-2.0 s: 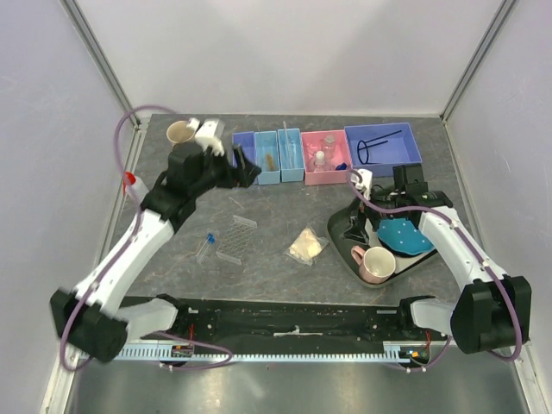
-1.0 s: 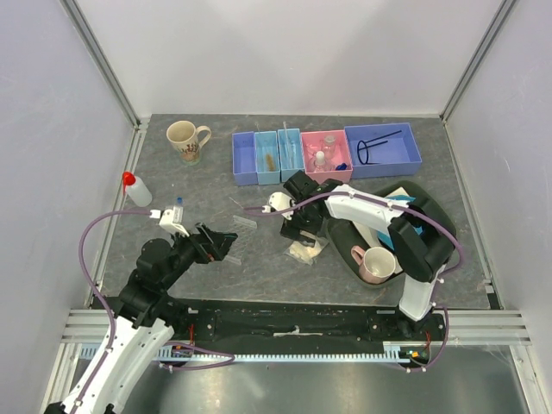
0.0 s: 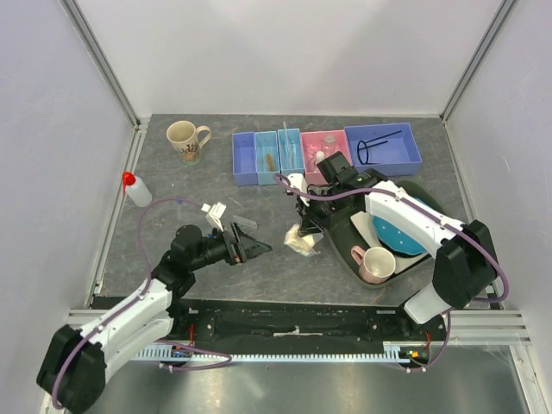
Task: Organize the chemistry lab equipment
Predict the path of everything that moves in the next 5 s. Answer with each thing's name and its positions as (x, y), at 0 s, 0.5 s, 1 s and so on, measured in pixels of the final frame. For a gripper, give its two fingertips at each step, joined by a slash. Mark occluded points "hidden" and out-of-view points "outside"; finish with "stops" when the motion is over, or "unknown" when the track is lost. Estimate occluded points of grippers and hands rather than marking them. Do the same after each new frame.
clear bag of cream gloves: (302, 241) (304, 244) (285, 233) (242, 167) (242, 146) (242, 147) (242, 155) stops
robot's left gripper: (260, 249)/(271, 247) (290, 243)/(299, 242) (282, 238)/(282, 238) (232, 161)/(232, 161) (236, 143)/(236, 143) (237, 146)/(239, 145) (228, 146)/(245, 144) (189, 154)/(216, 151) (174, 192)/(199, 184) (183, 219)/(199, 213) (175, 203)/(189, 201)
robot's right gripper: (299, 234)/(300, 231) (300, 238)/(300, 235) (310, 238)/(312, 213) (342, 217)/(357, 194) (350, 206)/(369, 185) stops

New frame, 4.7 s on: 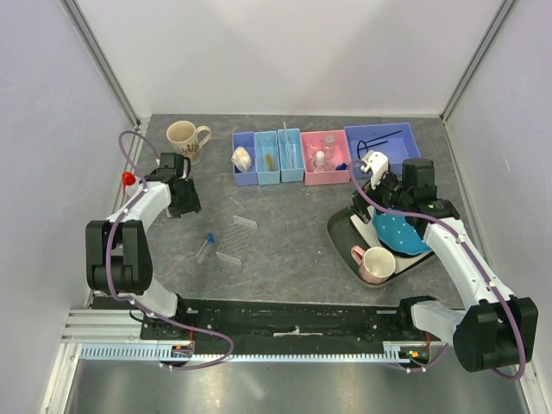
blue-capped test tube: hidden (179, 209) (179, 209) (199, 210) (234, 219) (267, 237) (268, 240) (266, 240) (262, 235) (250, 222) (239, 224)
robot's left gripper: (180, 216)/(196, 211) (174, 207)/(185, 206) (176, 210)/(179, 209) (187, 207)/(189, 207) (243, 221)/(245, 221) (269, 237)/(270, 238) (270, 239)/(272, 239) (269, 239)/(270, 240) (249, 231)/(265, 240) (185, 206)/(215, 206) (165, 217)/(195, 212)
robot's right gripper: (349, 207)/(368, 185) (349, 207)/(367, 186) (348, 207)/(367, 186) (347, 209)/(364, 187) (330, 211)/(336, 188) (283, 226)/(285, 211) (268, 232)/(270, 223) (266, 235)/(267, 231) (263, 226)/(263, 225) (252, 205)/(252, 204) (231, 220)/(232, 219)

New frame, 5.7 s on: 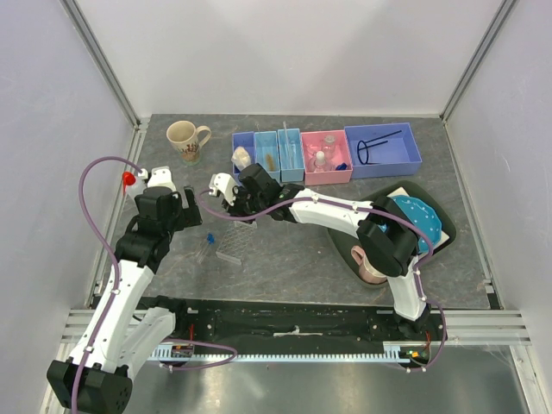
robot's left gripper: (163, 214)/(194, 209) (164, 215)/(194, 209) (167, 215)/(196, 210) (173, 215)/(201, 211) (193, 225)/(208, 222) (194, 239)/(205, 238) (192, 243)/(202, 242) (184, 225)/(201, 223) (137, 202)/(161, 185) (134, 204)/(156, 187) (128, 198)/(151, 184)
robot's right gripper: (232, 216)/(233, 214) (231, 218)/(232, 217) (238, 223)/(239, 221) (237, 230)/(241, 214) (254, 210)/(259, 183) (290, 235)/(292, 210) (292, 240)/(292, 214) (296, 235)/(297, 208) (301, 226)/(305, 199) stops

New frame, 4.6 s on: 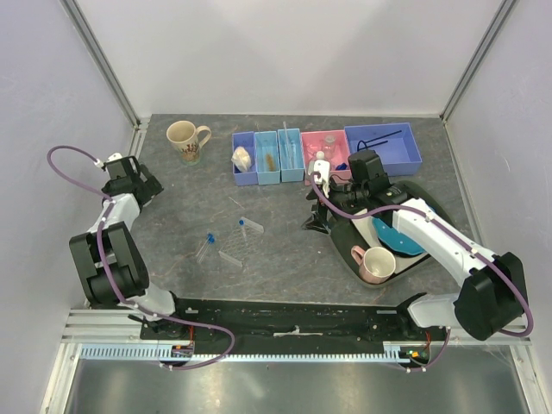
wash bottle with red cap: (137, 190) (137, 190) (139, 188) (148, 177) (202, 177) (233, 186) (253, 196) (273, 206) (306, 178) (331, 134) (330, 137)
robot's left gripper: (132, 205)/(155, 189) (127, 196)/(150, 182) (129, 188)/(145, 180) (135, 176)/(153, 169) (196, 174)/(213, 172) (255, 191)/(267, 191) (274, 197)/(284, 197) (274, 200)/(286, 199) (225, 176)/(241, 172) (201, 207)/(223, 206) (195, 217)/(218, 215)
robot's right gripper: (302, 226)/(306, 199) (303, 226)/(308, 199) (303, 226)/(308, 200) (305, 225)/(310, 198) (317, 213)/(325, 189) (303, 215)/(308, 191) (282, 221)/(286, 195) (280, 221)/(283, 206) (309, 198)/(315, 185) (333, 147)/(343, 140) (331, 154)/(342, 147)

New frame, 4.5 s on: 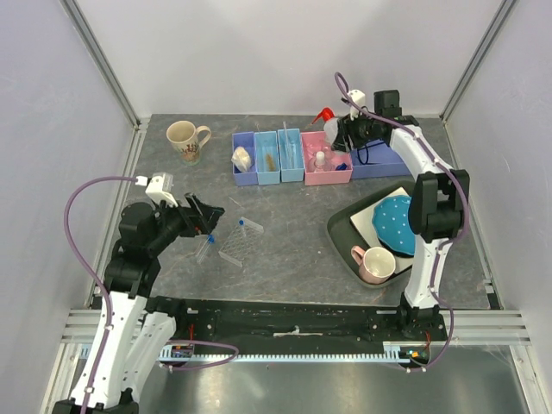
wash bottle with red cap: (333, 130) (329, 138) (326, 145) stops
robot's left gripper: (199, 209)/(222, 208) (195, 217)/(219, 215) (198, 223)/(222, 220) (204, 235)/(226, 228) (206, 247)/(229, 236) (199, 240)/(221, 231) (191, 232)/(203, 231) (197, 242)/(206, 242) (197, 246)/(205, 247) stops
robot's right gripper: (333, 148)/(343, 141) (331, 155)/(342, 147) (332, 159)/(346, 149) (338, 155)/(356, 139) (330, 192)/(343, 176) (332, 190)/(343, 173) stops

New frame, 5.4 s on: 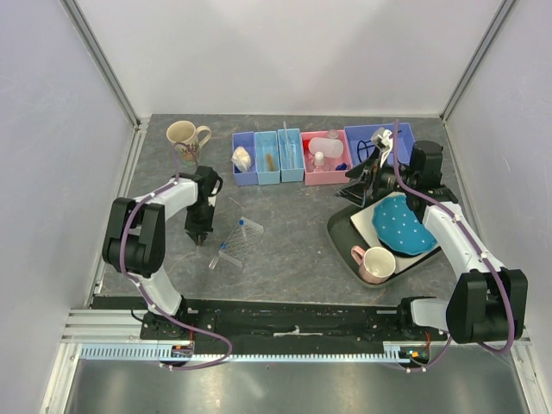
blue-capped test tube: (198, 244) (235, 234) (271, 229) (289, 233) (290, 234) (289, 229) (272, 222) (254, 227) (248, 227) stops
robot's left gripper: (199, 243)/(200, 243) (221, 218)/(222, 218) (275, 232)/(276, 233) (292, 236)/(293, 236) (293, 236)/(293, 236) (283, 232)/(292, 239) (196, 199)/(227, 202) (176, 221)/(207, 217) (177, 227)/(206, 221) stops
robot's right gripper: (335, 192)/(345, 174) (327, 205)/(332, 186) (300, 235)/(296, 218) (295, 226)/(293, 214) (291, 226)/(291, 224) (289, 223)/(289, 221) (279, 208)/(279, 206) (248, 225)/(248, 222) (244, 217)/(245, 214) stops

